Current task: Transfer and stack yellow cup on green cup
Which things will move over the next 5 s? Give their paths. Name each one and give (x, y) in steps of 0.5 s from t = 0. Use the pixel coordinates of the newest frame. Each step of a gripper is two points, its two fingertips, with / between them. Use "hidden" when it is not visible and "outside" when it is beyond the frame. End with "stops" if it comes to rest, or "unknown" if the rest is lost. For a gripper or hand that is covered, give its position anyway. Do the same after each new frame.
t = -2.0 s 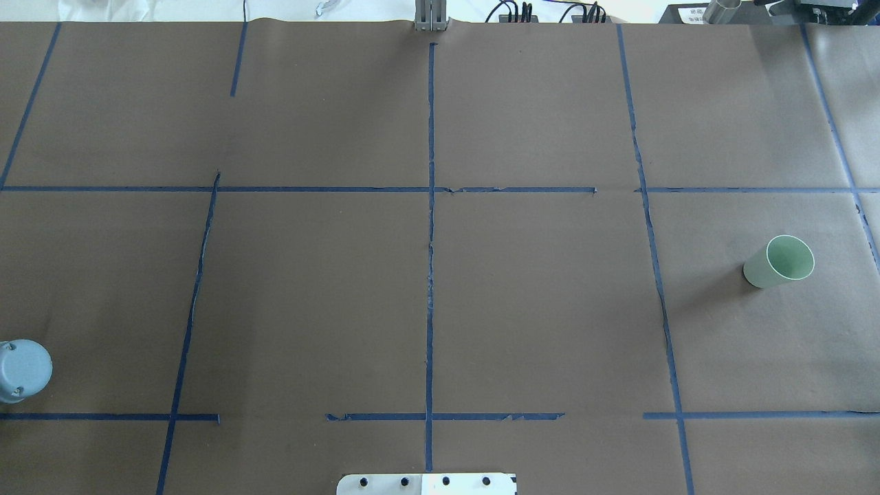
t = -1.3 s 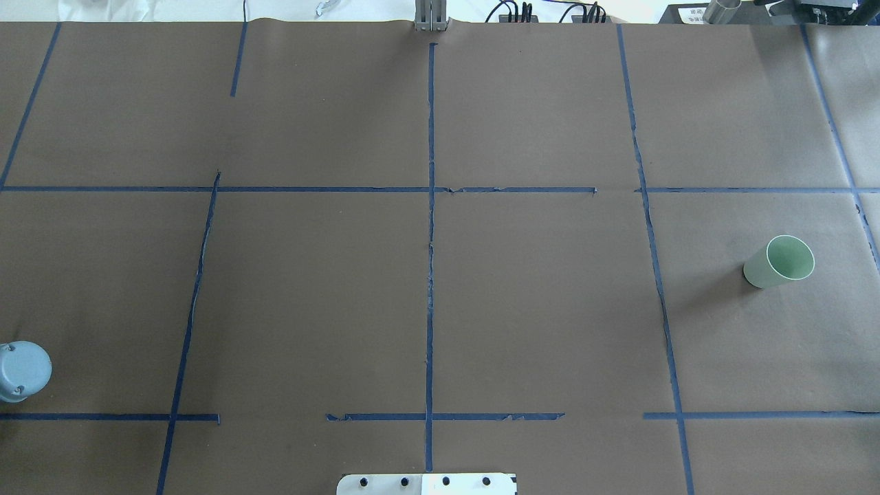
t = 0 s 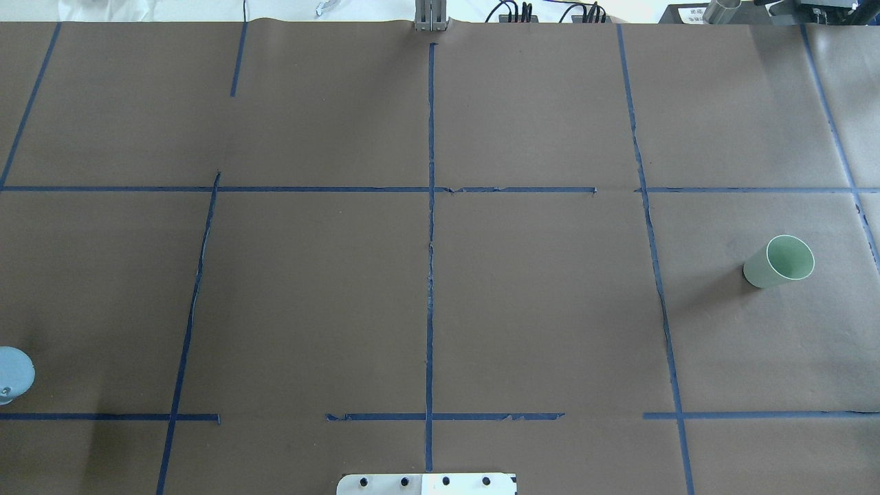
yellow cup: hidden hidden hidden hidden hidden hidden hidden (32, 154) (111, 130) (232, 127) (367, 175)
robot's left gripper: outside outside outside outside outside outside outside (23, 165)/(64, 146) (147, 121)/(188, 114) (292, 147)/(332, 153) (376, 175)/(412, 190)
robot's right gripper: outside outside outside outside outside outside outside outside outside (865, 239)/outside (847, 229)/outside

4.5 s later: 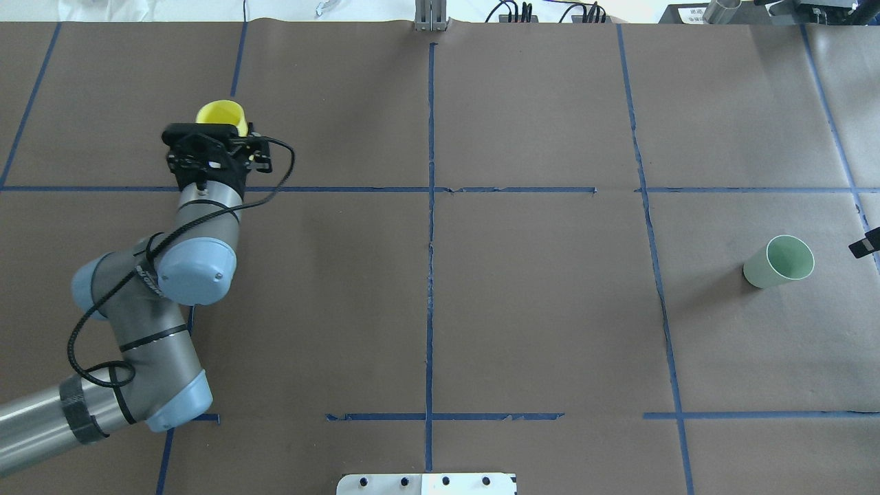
yellow cup: (223, 124) (365, 174) (409, 190) (421, 212) (425, 224) (428, 234) (432, 237) (440, 238) (449, 242) (458, 247) (468, 251)
robot's left gripper: (285, 145)/(326, 150) (373, 174)/(409, 189) (407, 184)/(442, 202) (416, 200)/(449, 219) (424, 217)/(456, 237) (425, 224)/(458, 243) (428, 225)/(460, 244) (438, 225)/(471, 245) (446, 227)/(479, 249) (454, 232)/(486, 255) (465, 234)/(497, 259)
robot's right gripper: (866, 240)/outside (848, 229)/outside (827, 223)/(868, 206) (780, 204)/(823, 190) (708, 189)/(753, 181) (654, 193)/(702, 188) (621, 201)/(671, 198) (543, 219)/(597, 226) (503, 225)/(558, 238) (486, 229)/(541, 241) (476, 229)/(532, 239)

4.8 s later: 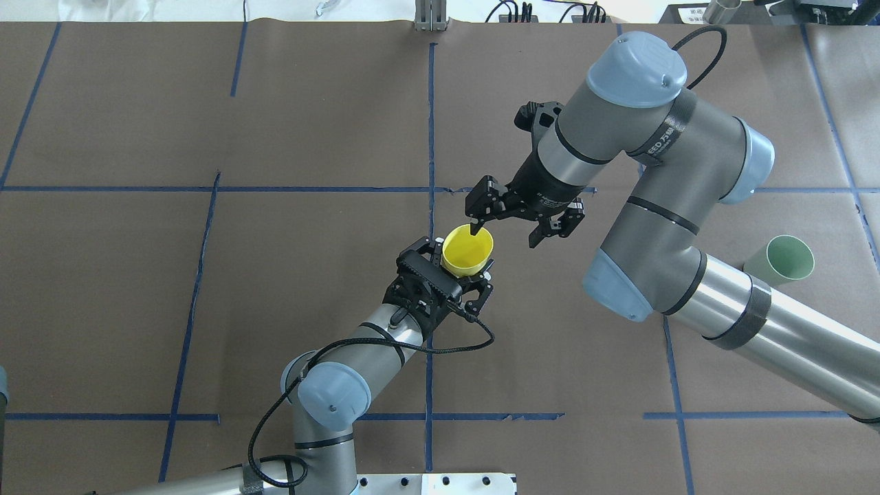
yellow cup: (466, 250) (471, 251) (475, 252) (478, 252) (475, 250) (472, 249) (492, 241) (548, 224) (604, 207) (662, 205) (721, 209)
robot's left gripper: (462, 234)/(494, 259) (470, 233)/(502, 259) (474, 232)/(506, 258) (473, 232)/(506, 258) (472, 231)/(505, 258) (465, 230)/(506, 262) (463, 228)/(507, 263) (463, 229)/(507, 264) (465, 228)/(509, 263) (463, 216)/(507, 250) (450, 199)/(495, 225)
robot's right gripper: (479, 227)/(534, 238) (471, 235)/(525, 241) (470, 237)/(519, 242) (481, 241)/(505, 243) (489, 242)/(499, 243) (494, 244)/(499, 244) (500, 240)/(502, 240) (541, 229)/(543, 229) (623, 204)/(625, 205) (718, 204)/(720, 205) (787, 212)/(790, 213)

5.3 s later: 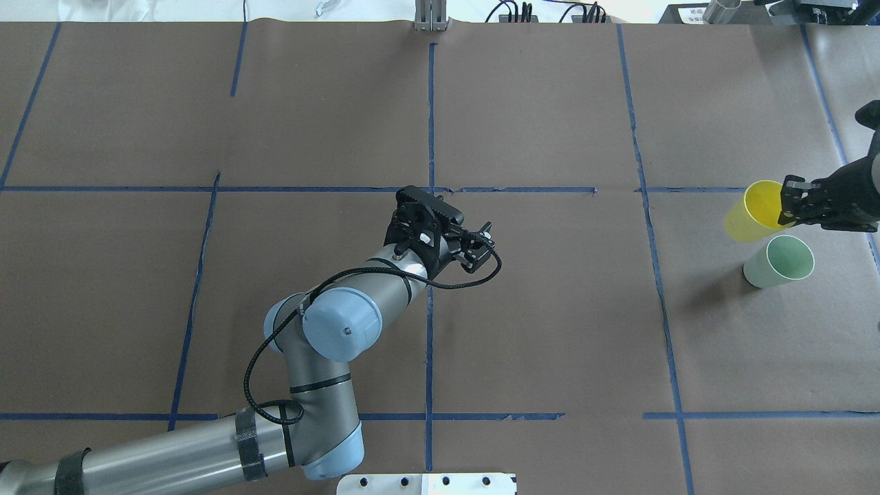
yellow cup: (758, 212) (787, 230) (806, 243) (807, 245) (788, 257) stops
robot's left gripper: (442, 200)/(487, 222) (439, 209)/(486, 226) (439, 209)/(487, 226) (440, 209)/(487, 225) (435, 210)/(482, 226) (407, 191)/(453, 203) (323, 154)/(366, 161) (214, 110)/(257, 122) (88, 86)/(134, 102) (4, 84)/(54, 103) outside
robot's right gripper: (828, 216)/(830, 217) (863, 233)/(866, 234) (857, 243)/(859, 244) (858, 245)/(860, 246) (853, 245)/(870, 250) (844, 229)/outside outside outside outside outside outside

